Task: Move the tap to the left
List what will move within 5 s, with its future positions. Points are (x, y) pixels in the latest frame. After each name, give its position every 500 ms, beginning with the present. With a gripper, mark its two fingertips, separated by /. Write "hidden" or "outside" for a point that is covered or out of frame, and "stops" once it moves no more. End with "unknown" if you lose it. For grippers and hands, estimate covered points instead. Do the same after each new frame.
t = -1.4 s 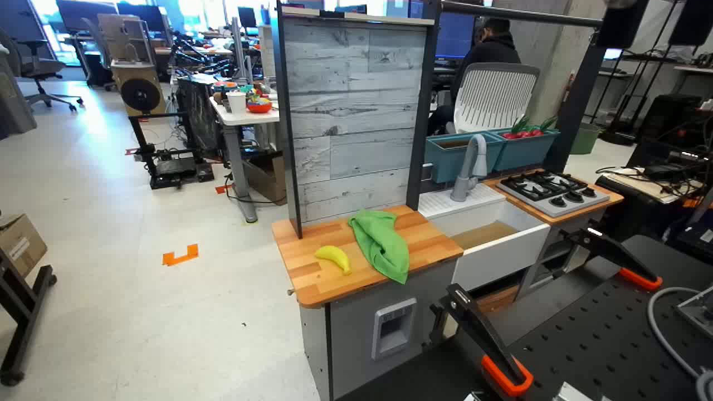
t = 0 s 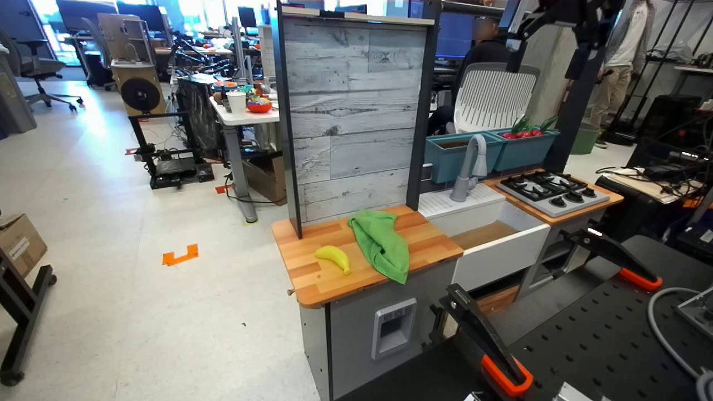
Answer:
gripper: (570, 78)/(513, 73) (548, 94)/(503, 87) (538, 127)/(499, 122) (513, 148)/(478, 142) (481, 157)/(460, 154) (477, 158)/(467, 156) (472, 158)/(462, 156) (446, 151)/(437, 147) (444, 149)/(435, 145) (459, 147)/(434, 135) (473, 138)/(443, 125)

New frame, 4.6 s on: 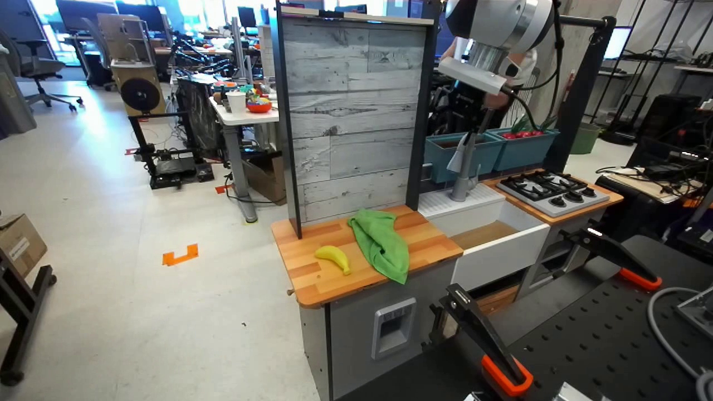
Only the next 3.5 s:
gripper: (463, 143)/(434, 130) (474, 140)/(445, 127) (470, 152)/(451, 145) (461, 153)/(455, 150) (458, 153)/(455, 151) (461, 149)/(442, 139) (465, 139)/(437, 125) (480, 148)/(448, 135)

